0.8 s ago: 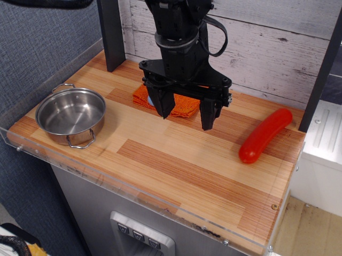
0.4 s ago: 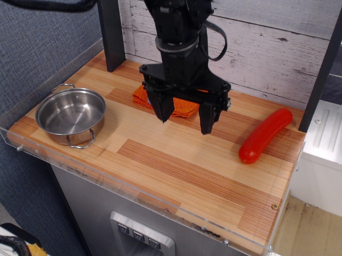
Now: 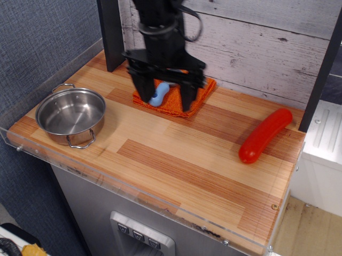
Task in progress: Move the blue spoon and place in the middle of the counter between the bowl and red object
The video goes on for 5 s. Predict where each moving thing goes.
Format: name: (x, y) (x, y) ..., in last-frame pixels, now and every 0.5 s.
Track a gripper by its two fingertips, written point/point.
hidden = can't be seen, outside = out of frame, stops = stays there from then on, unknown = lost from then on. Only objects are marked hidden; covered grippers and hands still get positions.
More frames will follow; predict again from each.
blue-handled spoon: (165, 89) (165, 89) (164, 88) (163, 88) (162, 87) (166, 79) (170, 71) (166, 111) (167, 142) (171, 151) (171, 151)
black robot gripper: (146, 102)/(186, 111) (141, 97)/(177, 104) (138, 95)/(170, 101) (138, 97)/(166, 103) (137, 100)/(161, 105) (145, 93)/(167, 97) (153, 85)/(173, 89) (146, 129)/(167, 133) (141, 157)/(165, 162) (140, 151)/(174, 159) (140, 123)/(181, 133)

